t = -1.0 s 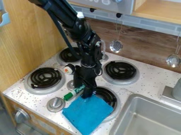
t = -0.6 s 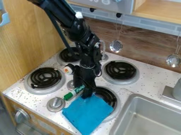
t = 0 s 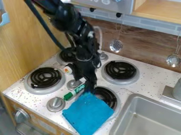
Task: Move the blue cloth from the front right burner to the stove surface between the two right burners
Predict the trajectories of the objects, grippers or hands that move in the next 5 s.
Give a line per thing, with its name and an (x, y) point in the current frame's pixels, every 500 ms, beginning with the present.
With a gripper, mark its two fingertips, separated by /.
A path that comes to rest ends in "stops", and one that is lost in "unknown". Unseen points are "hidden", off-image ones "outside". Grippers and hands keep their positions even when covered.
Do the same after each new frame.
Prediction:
blue cloth: (88, 114) (88, 114) (88, 114) (90, 111) (91, 108) (97, 101) (109, 93) (117, 89) (117, 86) (117, 83) (117, 83)
black robot gripper: (77, 81)/(88, 93) (77, 93)/(89, 103) (76, 105)/(87, 116) (79, 106)/(86, 113) (82, 106)/(86, 110) (88, 101)/(90, 103) (101, 92)/(104, 94) (110, 89)/(112, 91) (110, 87)/(112, 89) (110, 85)/(113, 87) (110, 84)/(112, 87)

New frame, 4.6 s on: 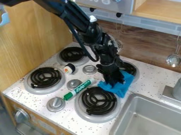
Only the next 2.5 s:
blue cloth: (117, 83) (117, 83) (116, 82) (121, 85) (121, 86) (114, 82)
black robot gripper: (111, 85)/(113, 87) (110, 84)/(112, 86) (110, 84)/(112, 86) (115, 86)/(118, 88) (115, 86)/(117, 89) (108, 83)/(110, 85)

